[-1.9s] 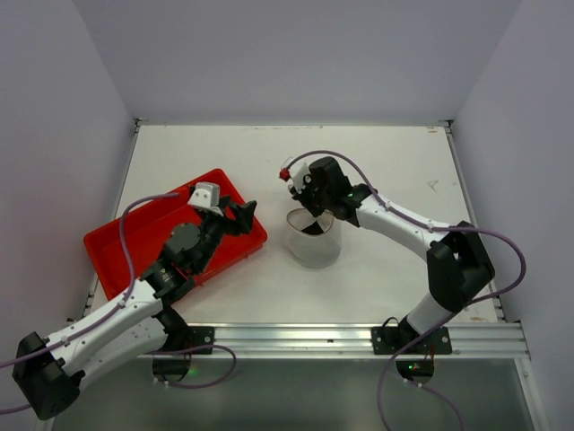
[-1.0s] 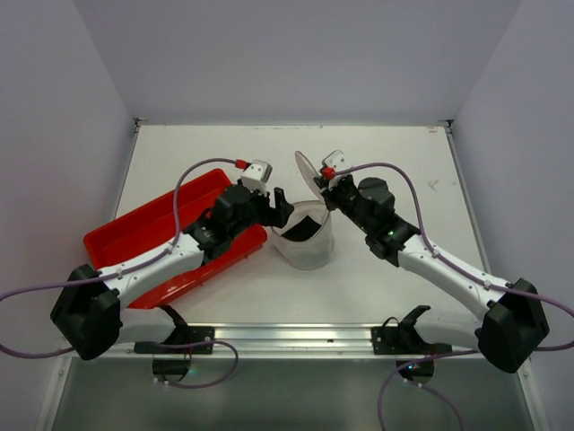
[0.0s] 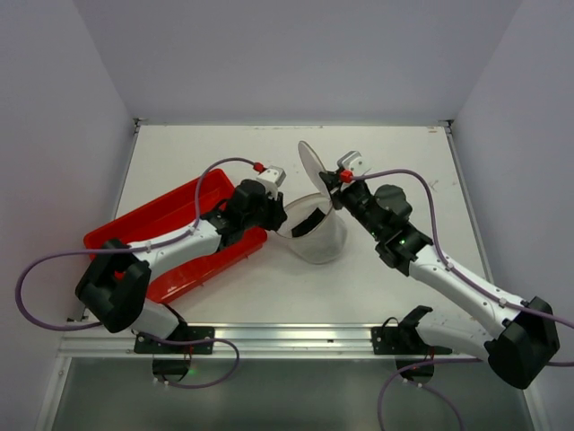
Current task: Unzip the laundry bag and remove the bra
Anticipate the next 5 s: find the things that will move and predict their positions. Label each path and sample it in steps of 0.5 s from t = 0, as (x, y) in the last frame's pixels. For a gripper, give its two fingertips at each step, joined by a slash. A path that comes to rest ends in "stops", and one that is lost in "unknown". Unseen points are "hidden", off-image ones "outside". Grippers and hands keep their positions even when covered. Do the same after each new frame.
white mesh laundry bag: (313, 218) (314, 224) (320, 233) (320, 236) (319, 237) (320, 237) (320, 237) (319, 237) stops
black bra: (309, 225) (299, 231) (297, 229) (297, 229) (297, 230) (298, 231) (299, 233) (298, 234) (296, 234) (295, 234) (294, 229)
robot's right gripper: (321, 172)/(321, 172) (348, 197)/(349, 197) (370, 202)/(383, 205) (306, 185)/(322, 181) (298, 229)/(306, 225) (297, 242)/(308, 238) (299, 238)/(312, 233) (291, 238)/(305, 231) (288, 244)/(303, 235) (297, 236)/(297, 236) (294, 218)/(294, 218)

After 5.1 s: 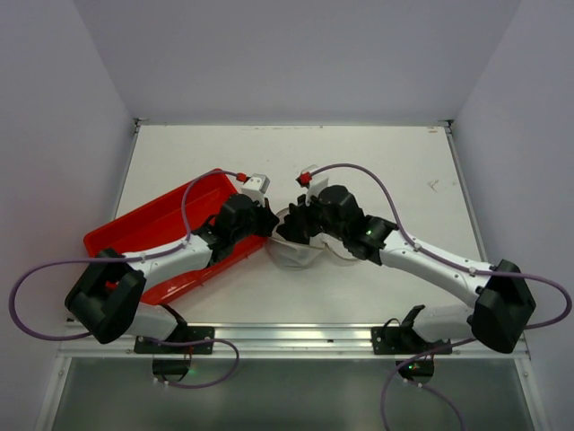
black bra: (294, 228) (302, 201) (306, 173) (305, 159) (298, 164) (293, 172) (288, 174) (266, 184) (231, 198) (189, 214) (168, 229)
robot's left gripper: (278, 219)/(278, 219) (278, 219)/(278, 219) (280, 217)/(285, 219) (262, 178)/(285, 186) (270, 178)/(291, 199) (281, 183)/(296, 198) (280, 189)/(280, 189) (266, 184)/(266, 184) (203, 169)/(203, 169) (165, 197)/(165, 197) (149, 216)/(149, 216)
robot's right gripper: (295, 216)/(295, 216) (306, 162)/(307, 161) (313, 123)/(313, 123) (305, 90)/(306, 90) (297, 106)/(297, 105) (287, 116)/(288, 116) (288, 113)/(289, 112) (272, 146)/(281, 143) (285, 154)/(307, 145) (307, 179)/(329, 167) (318, 202)/(337, 188)

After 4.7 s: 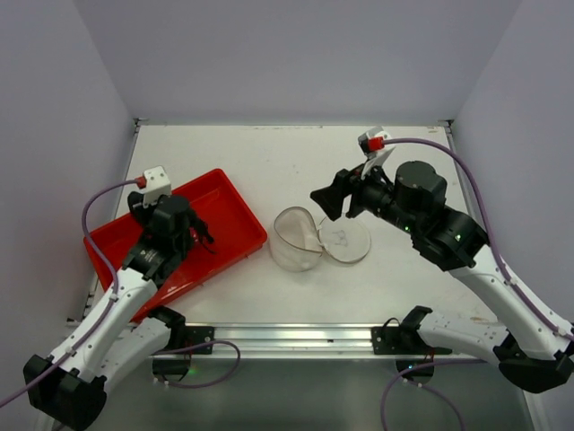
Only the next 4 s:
black bra: (170, 222) (165, 236) (170, 245) (176, 250) (170, 255) stops
robot's left gripper: (146, 206)/(146, 206) (145, 223)/(145, 223) (145, 227)/(156, 223) (167, 195)/(189, 188) (251, 201)/(275, 207) (261, 206)/(281, 214) (256, 207)/(265, 209) (251, 203)/(263, 207) (252, 196)/(278, 208)
robot's right gripper: (313, 192)/(333, 179) (317, 203)/(337, 189) (320, 202)/(340, 187) (315, 205)/(334, 191) (305, 227)/(324, 219) (311, 225)/(331, 219) (287, 242)/(300, 233) (302, 232)/(320, 225) (333, 209)/(366, 204)

